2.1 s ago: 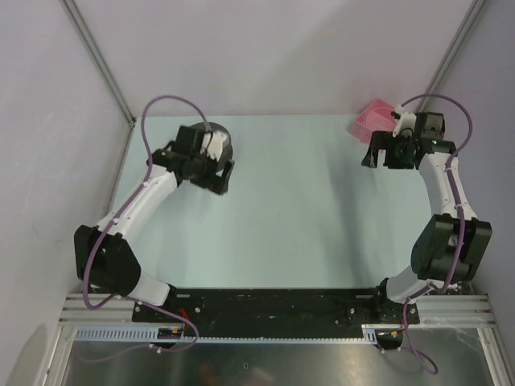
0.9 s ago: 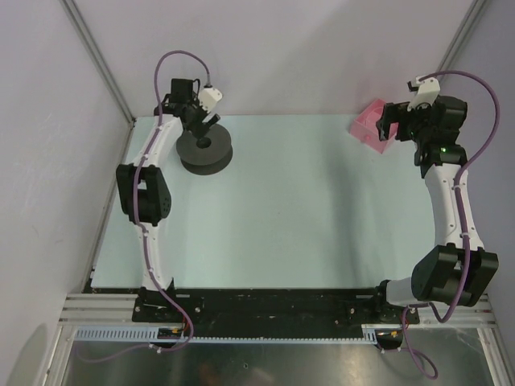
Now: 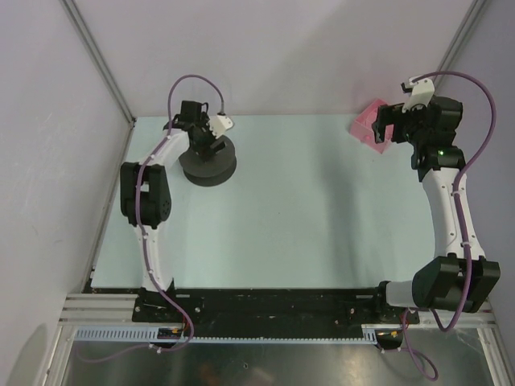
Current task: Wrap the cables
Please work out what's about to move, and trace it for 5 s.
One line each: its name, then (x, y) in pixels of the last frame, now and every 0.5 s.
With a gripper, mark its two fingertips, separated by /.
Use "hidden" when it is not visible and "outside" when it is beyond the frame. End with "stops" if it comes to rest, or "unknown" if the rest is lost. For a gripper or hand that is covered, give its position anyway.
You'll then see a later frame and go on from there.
dark grey spool: (208, 159) (249, 193) (267, 203) stops
thin white cable: (380, 124) (380, 124) (380, 124) (380, 124) (380, 124) (380, 124) (380, 124) (382, 119) (387, 81) (335, 77) (307, 116)
robot's left gripper: (200, 138)/(213, 157) (245, 171)/(254, 192) (262, 177)/(271, 199) (239, 125)/(257, 147) (239, 140)/(256, 162) (237, 139)/(253, 162) (234, 143)/(251, 166) (233, 145)/(250, 166) (216, 135)/(237, 147) (218, 131)/(237, 141) (226, 137)/(240, 152)
robot's right gripper: (374, 125)/(404, 118) (374, 124)/(404, 118) (371, 124)/(401, 119) (379, 99)/(400, 97) (386, 120)/(402, 115) (380, 128)/(395, 122) (382, 133)/(391, 129) (392, 115)/(392, 115) (428, 26)/(428, 26) outside (322, 79)/(322, 79)

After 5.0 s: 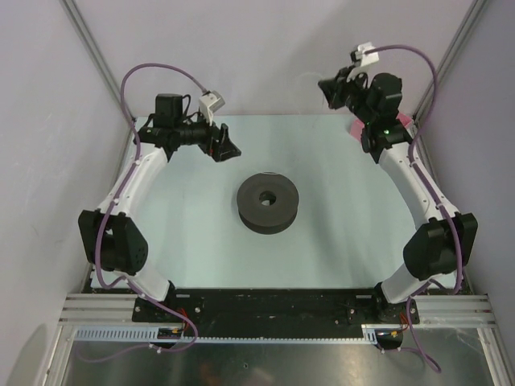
thin white cable: (306, 117) (342, 141) (330, 153) (340, 160) (347, 165) (348, 166) (346, 167) (335, 172) (307, 199) (276, 205) (271, 205)
robot's left gripper: (226, 138)/(240, 152) (226, 152)/(239, 166) (259, 162)/(269, 180) (310, 166)/(320, 177) (313, 184)/(326, 187) (317, 185)/(329, 187) (327, 185)/(329, 186) (317, 179)/(317, 179) (252, 155)/(252, 155) (229, 170)/(229, 170) (215, 161)/(215, 161)
robot's right gripper: (321, 81)/(321, 81) (368, 123)/(368, 123) (372, 163)/(372, 163) (382, 184)/(382, 184) (383, 190)/(383, 190) (383, 191)/(383, 191) (383, 194)/(383, 194) (364, 202)/(364, 202) (345, 228)/(356, 207) (340, 171)/(355, 159) (342, 155)/(354, 146)

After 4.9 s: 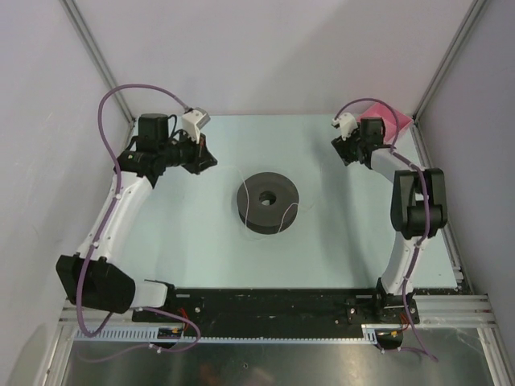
dark grey spool: (267, 203) (267, 203) (267, 203) (267, 203) (267, 203) (267, 203) (267, 202) (266, 193) stops
thin white cable: (272, 205) (266, 205) (268, 205) (269, 205) (275, 203) (281, 203) (291, 196) (297, 195) (295, 202) (295, 192) (290, 186)
robot's left gripper: (216, 161)/(216, 161) (207, 151)/(207, 151) (186, 161)/(204, 162) (200, 187)/(211, 200) (213, 193)/(219, 204) (217, 198)/(218, 201) (162, 193)/(162, 193) (148, 210)/(148, 210) (151, 223)/(151, 223) (128, 178)/(128, 178) (124, 177)/(124, 177)
robot's right gripper: (342, 156)/(355, 146) (353, 158)/(358, 154) (368, 165)/(368, 165) (364, 162)/(364, 162) (373, 157)/(373, 157) (382, 157)/(382, 157) (439, 159)/(439, 159) (459, 180)/(459, 180) (446, 203)/(446, 203) (464, 194)/(464, 194) (449, 197)/(449, 197)

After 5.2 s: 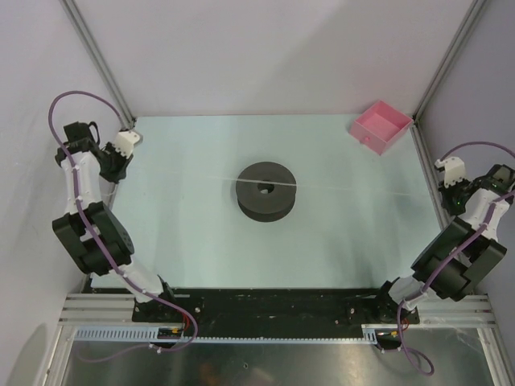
thin white cable: (288, 184) (291, 214) (316, 229) (318, 228) (318, 228) (318, 228) (318, 228) (315, 225) stops
robot's left gripper: (124, 176)/(124, 176) (206, 156)/(206, 156) (275, 172)/(275, 172) (280, 168)/(280, 168) (278, 174)/(278, 174) (278, 175)/(278, 175) (276, 162)/(274, 184) (222, 138)/(234, 161) (248, 160)/(252, 171) (260, 178)/(261, 183) (261, 180)/(261, 180)
robot's right gripper: (444, 204)/(444, 204) (389, 211)/(405, 199) (319, 169)/(330, 157) (278, 177)/(283, 168) (284, 174)/(289, 167) (276, 187)/(281, 178) (279, 181)/(279, 181) (298, 171)/(298, 171) (299, 183)/(299, 183) (293, 186)/(293, 186) (292, 181)/(292, 180)

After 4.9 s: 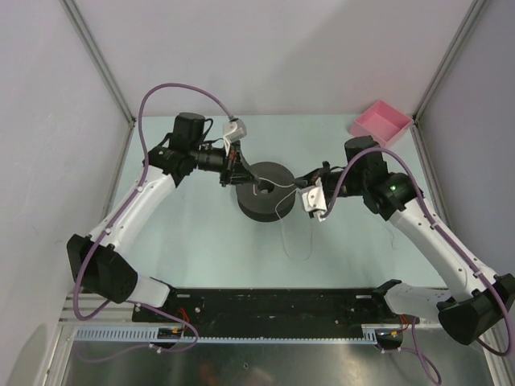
dark grey spool: (266, 191) (266, 191) (266, 191) (266, 191) (266, 191) (266, 191) (266, 191) (266, 191) (269, 191) (267, 196) (263, 209)
thin white cable: (312, 225) (310, 223) (310, 221) (310, 221) (309, 221) (309, 221) (311, 221) (370, 202) (387, 201) (387, 204) (377, 202)
robot's left gripper: (261, 181)/(261, 181) (264, 154)/(264, 154) (269, 141)/(269, 141) (273, 139)/(273, 139) (272, 137)/(272, 137) (273, 137)/(273, 137) (238, 132)/(255, 139) (226, 189)/(240, 186) (246, 192)/(252, 190) (253, 191)/(253, 191) (247, 222)/(247, 222)
robot's right gripper: (292, 182)/(292, 182) (282, 191)/(282, 181) (279, 170)/(294, 141) (271, 162)/(284, 137) (270, 156)/(275, 145) (273, 149)/(273, 147) (294, 139)/(294, 139) (396, 135)/(396, 135) (393, 155)/(393, 155) (361, 174)/(361, 174) (325, 182)/(325, 182)

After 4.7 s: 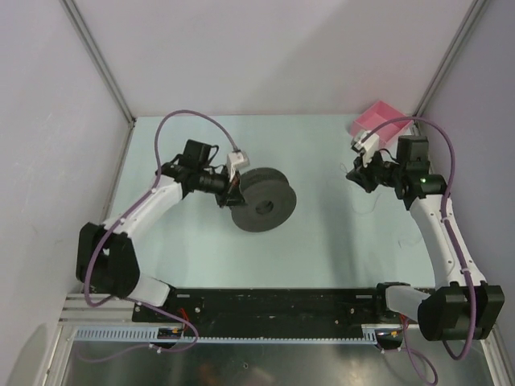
dark grey spool: (263, 199) (263, 216) (261, 216) (259, 217) (256, 217) (253, 217) (255, 217) (253, 217) (249, 216) (252, 216) (255, 216)
thin white cable: (386, 204) (369, 201) (362, 204) (356, 204) (354, 203) stops
robot's left gripper: (249, 204)/(249, 204) (246, 223)/(246, 223) (248, 214)/(248, 232) (233, 169)/(238, 191) (250, 188)/(250, 202) (251, 199)/(251, 205) (252, 197)/(252, 210) (255, 196)/(255, 210) (257, 197)/(257, 207) (257, 196)/(258, 206) (259, 201)/(260, 209)
robot's right gripper: (347, 175)/(347, 175) (307, 189)/(307, 189) (290, 197)/(290, 197) (274, 201)/(274, 201) (274, 205)/(274, 205) (272, 210)/(272, 210) (268, 204)/(268, 204) (265, 208)/(265, 208) (262, 203)/(262, 203) stops

